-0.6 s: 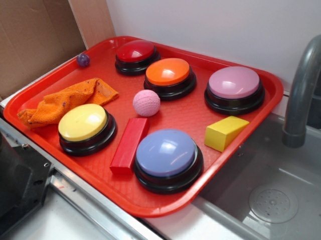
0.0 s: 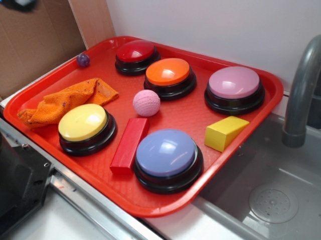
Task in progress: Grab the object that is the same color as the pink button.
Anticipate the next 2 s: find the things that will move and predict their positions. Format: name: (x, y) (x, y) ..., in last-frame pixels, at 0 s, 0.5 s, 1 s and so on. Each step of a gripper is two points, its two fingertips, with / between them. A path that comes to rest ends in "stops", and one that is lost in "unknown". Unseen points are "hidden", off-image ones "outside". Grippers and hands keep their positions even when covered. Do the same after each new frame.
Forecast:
pink golf ball: (146, 103) (146, 103) (147, 104) (148, 105) (134, 95)
robot's right gripper: (9, 6)/(34, 13) (92, 52)/(121, 60) (130, 88)/(161, 97) (140, 105)/(167, 113) (134, 95)/(153, 104)

